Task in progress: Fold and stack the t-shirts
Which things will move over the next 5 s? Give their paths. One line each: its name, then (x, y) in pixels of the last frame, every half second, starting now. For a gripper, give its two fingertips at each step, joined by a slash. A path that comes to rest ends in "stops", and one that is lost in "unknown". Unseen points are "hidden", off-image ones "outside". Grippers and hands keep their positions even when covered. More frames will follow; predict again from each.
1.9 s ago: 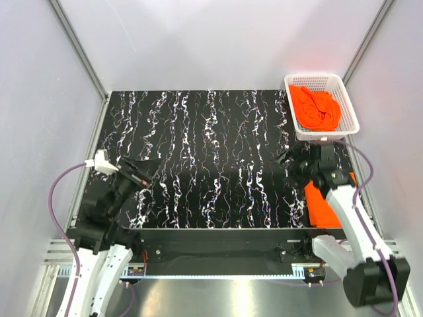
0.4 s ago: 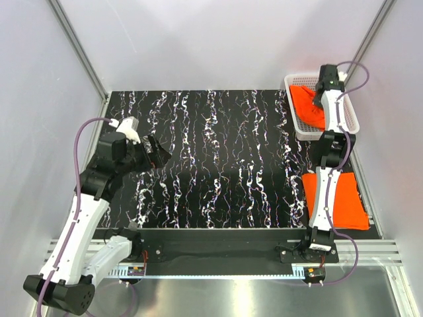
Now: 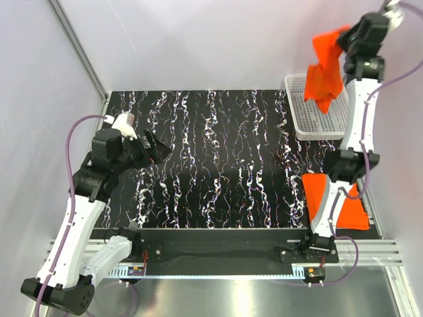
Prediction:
orange t-shirt: (325, 71) (253, 119) (215, 184) (215, 184) (213, 176) (210, 163) (208, 156) (227, 173) (231, 175) (230, 172) (224, 163)
robot's left gripper: (151, 154)/(171, 149) (146, 149)/(164, 142) (153, 164)/(170, 156) (192, 157)/(210, 158) (210, 175)/(217, 176) (196, 142)/(196, 142) (150, 138)/(151, 138) (157, 145)/(177, 142) (156, 182)/(175, 181) (159, 208)/(176, 201) (169, 197)/(169, 197)
robot's right gripper: (342, 33)/(342, 33) (242, 79)/(243, 79) (235, 170)/(248, 176) (258, 176)/(272, 183) (260, 181)/(270, 186) (271, 152)/(271, 152) (301, 131)/(301, 131) (269, 119)/(274, 122) (251, 166)/(266, 169) (239, 212)/(254, 213) (250, 206)/(252, 206)

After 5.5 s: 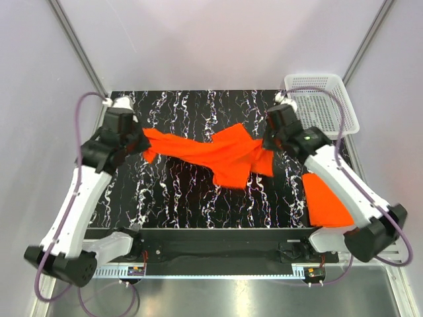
orange t-shirt: (219, 155) (208, 149) (199, 110) (200, 129) (205, 167) (206, 181) (202, 179) (197, 168) stops
robot's left gripper: (146, 141)/(147, 141) (114, 148)/(115, 147) (117, 96)/(118, 96) (120, 163)/(128, 161) (138, 169)/(155, 167) (156, 180)/(170, 177) (158, 162)/(172, 159) (149, 139)/(165, 139) (130, 193)/(144, 185) (131, 214)/(140, 200) (129, 220)/(133, 208)
robot's right gripper: (265, 143)/(265, 143) (278, 114)/(278, 114) (250, 74)/(250, 74) (264, 154)/(264, 154) (257, 168)/(265, 169) (241, 154)/(254, 155) (232, 148)/(242, 150) (234, 134)/(250, 137) (249, 171)/(264, 173) (255, 198)/(264, 200) (253, 198)/(263, 201)

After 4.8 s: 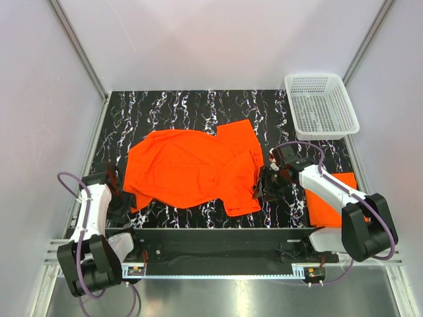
robot's left gripper: (129, 222)/(134, 209) (130, 218)/(134, 207) (135, 220)/(137, 210) (130, 210)/(130, 209) (135, 196)/(135, 196) (137, 189)/(137, 189) (138, 188)/(138, 188) stops
robot's right gripper: (253, 198)/(263, 200) (253, 198)/(262, 200) (252, 197)/(261, 200) (250, 199)/(262, 203) (256, 207)/(263, 211) (251, 196)/(251, 196) (225, 216)/(225, 216) (236, 206)/(242, 208) (258, 209)/(264, 214) (253, 211)/(258, 218) (248, 212)/(253, 217)

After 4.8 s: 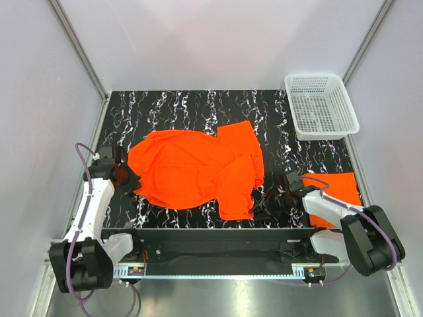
orange t-shirt: (198, 169) (201, 151) (204, 134) (187, 110) (195, 147) (198, 142) (185, 109) (199, 145) (207, 158) (207, 148) (208, 147)
robot's left gripper: (140, 186)/(140, 186) (140, 186)/(140, 186) (119, 145)/(119, 145) (78, 85)/(78, 85) (16, 109)/(16, 109) (58, 38)/(58, 38) outside (48, 68)/(48, 68) (123, 122)/(123, 122) (132, 123)/(132, 123) (138, 128)/(138, 128)
robot's right gripper: (250, 212)/(255, 218) (251, 213)/(251, 213) (262, 132)/(262, 132) (301, 59)/(301, 59) (379, 70)/(379, 70) (319, 7)/(319, 7) (381, 36)/(381, 36) (343, 28)/(343, 28) (266, 83)/(266, 83) (255, 88)/(255, 88) (261, 95)/(261, 95)

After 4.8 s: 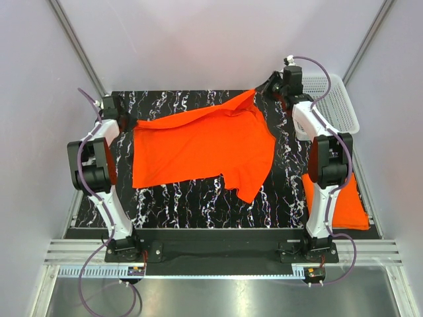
robot's left gripper: (136, 124)/(136, 124) (134, 135)/(134, 135) (136, 140)/(136, 140) (131, 145)/(137, 139) (139, 130)/(142, 126) (143, 133)/(145, 130) (144, 135)/(145, 132) (141, 135)/(143, 133) (142, 134)/(144, 132) stops
robot's right gripper: (257, 90)/(257, 90) (263, 110)/(263, 110) (266, 120)/(266, 120) (264, 120)/(272, 124) (251, 98)/(261, 102) (248, 105)/(256, 109) (251, 109)/(251, 109) (260, 110)/(261, 111) (255, 102)/(265, 106) (253, 104)/(262, 107) (256, 106)/(263, 109)

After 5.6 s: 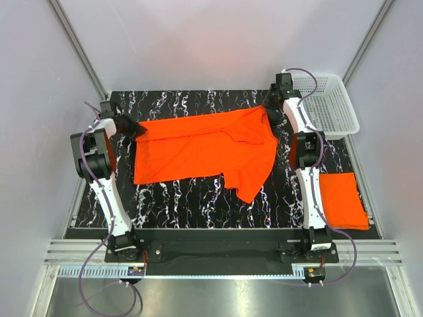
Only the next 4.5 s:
robot's left gripper: (143, 133)/(145, 129) (131, 134)/(137, 128) (159, 158)/(163, 154) (165, 165)/(168, 163) (165, 169)/(168, 166) (164, 167)/(168, 164) (164, 167)/(168, 164) (165, 162)/(169, 160) (182, 153)/(187, 148) (227, 142)/(230, 139)
robot's right gripper: (263, 105)/(266, 106) (262, 99)/(275, 106) (249, 137)/(257, 141) (235, 141)/(242, 144) (235, 136)/(240, 138) (235, 135)/(235, 135) (234, 141)/(234, 141) (239, 137)/(246, 142) (258, 137)/(263, 140) (257, 139)/(262, 142)

